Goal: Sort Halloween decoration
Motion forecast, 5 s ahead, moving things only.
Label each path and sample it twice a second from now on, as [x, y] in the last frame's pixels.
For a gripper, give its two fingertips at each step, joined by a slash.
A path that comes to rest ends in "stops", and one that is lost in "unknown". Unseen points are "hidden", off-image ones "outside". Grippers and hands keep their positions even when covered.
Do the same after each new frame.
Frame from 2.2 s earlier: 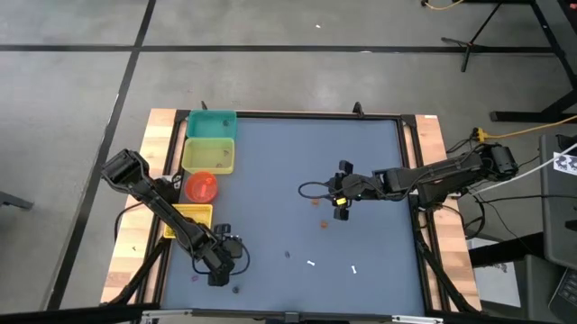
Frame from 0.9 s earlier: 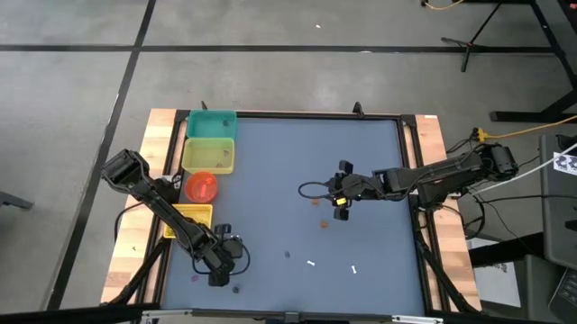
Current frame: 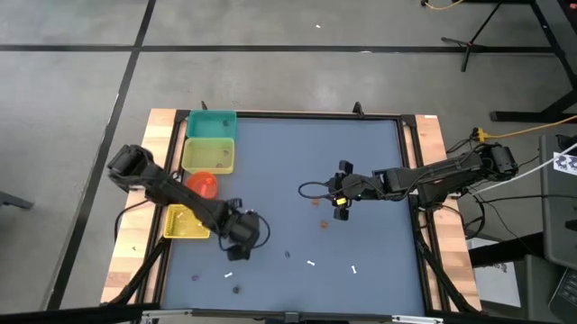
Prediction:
robot's left gripper: [244, 230]/[245, 235] [222, 195]/[222, 200] [199, 188]/[199, 194] stops
robot's right gripper: [322, 196]/[323, 185] [322, 196]/[323, 185] [322, 196]/[323, 185] [322, 196]/[324, 185] [322, 196]/[324, 185] [332, 197]/[333, 187] [339, 215]/[338, 205] [341, 218]/[343, 210] [345, 233]/[350, 227] [352, 256]/[358, 249] [349, 267]/[355, 260]

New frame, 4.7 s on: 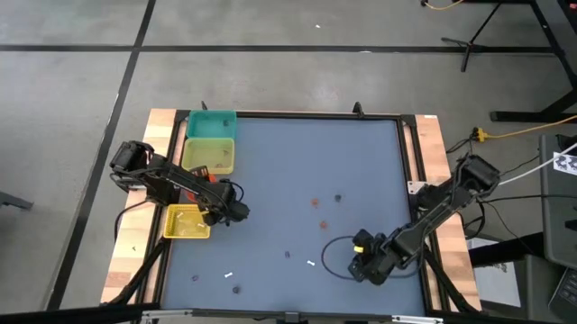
robot's left gripper: [198, 186]/[201, 197] [198, 186]/[201, 197] [201, 188]/[204, 198] [201, 188]/[204, 198] [201, 188]/[204, 198] [201, 188]/[204, 198] [201, 188]/[204, 198] [201, 188]/[204, 198] [201, 188]/[204, 198] [211, 189]/[214, 200] [263, 210]/[265, 222]
robot's right gripper: [352, 263]/[358, 257] [347, 268]/[354, 262] [351, 273]/[358, 266] [354, 277]/[362, 271] [351, 275]/[359, 269] [350, 273]/[358, 267] [350, 275]/[358, 269] [354, 272]/[357, 270] [356, 271]/[356, 270] [351, 263]/[351, 262] [335, 244]/[335, 244]

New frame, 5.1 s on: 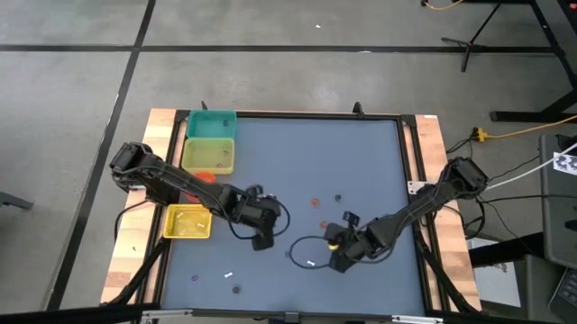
robot's left gripper: [272, 214]/[274, 226] [290, 221]/[294, 231] [291, 220]/[297, 229] [293, 220]/[298, 229] [292, 220]/[298, 229] [294, 222]/[297, 227] [294, 224]/[296, 227] [295, 225]/[295, 225] [295, 225]/[295, 226] [294, 229]/[294, 230] [251, 245]/[251, 245]
robot's right gripper: [330, 241]/[330, 241] [307, 232]/[307, 231] [299, 228]/[299, 228] [296, 223]/[296, 222] [294, 223]/[294, 223] [294, 223]/[294, 223] [294, 223]/[294, 223] [294, 224]/[294, 223] [294, 225]/[294, 224] [293, 231]/[295, 220] [308, 252]/[306, 241]

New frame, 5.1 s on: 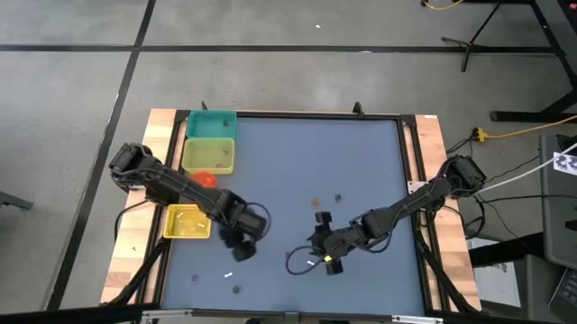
robot's left gripper: [235, 246]/[236, 246] [196, 229]/[197, 231] [193, 226]/[196, 232] [202, 229]/[206, 236] [204, 230]/[208, 237] [204, 230]/[208, 237] [204, 230]/[209, 237] [205, 230]/[209, 237] [226, 244]/[230, 251] [269, 249]/[273, 255] [273, 250]/[278, 255]
robot's right gripper: [310, 252]/[308, 240] [311, 251]/[309, 240] [312, 253]/[310, 242] [321, 274]/[319, 262] [315, 271]/[315, 259] [312, 269]/[311, 258] [312, 269]/[311, 259] [312, 264]/[312, 263] [309, 266]/[309, 265] [297, 264]/[297, 262] [280, 256]/[280, 255]

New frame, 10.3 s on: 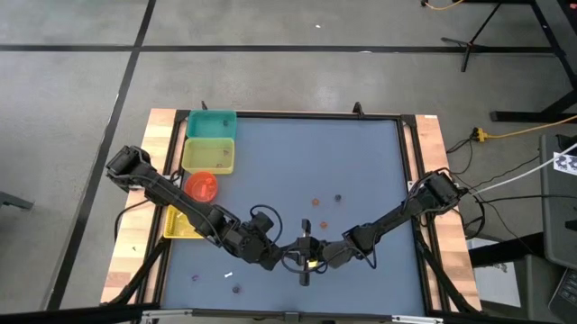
robot's left gripper: [278, 251]/[278, 252] [278, 251]/[278, 252] [278, 252]/[278, 252] [278, 251]/[278, 252] [264, 254]/[264, 255] [227, 235]/[228, 236] [207, 228]/[207, 229] [199, 227]/[200, 228] [198, 230]/[203, 235] [221, 249]/[226, 257] [232, 268]/[236, 276]
robot's right gripper: [276, 250]/[277, 249] [276, 250]/[277, 249] [276, 253]/[277, 247] [277, 259]/[278, 249] [285, 265]/[285, 255] stops

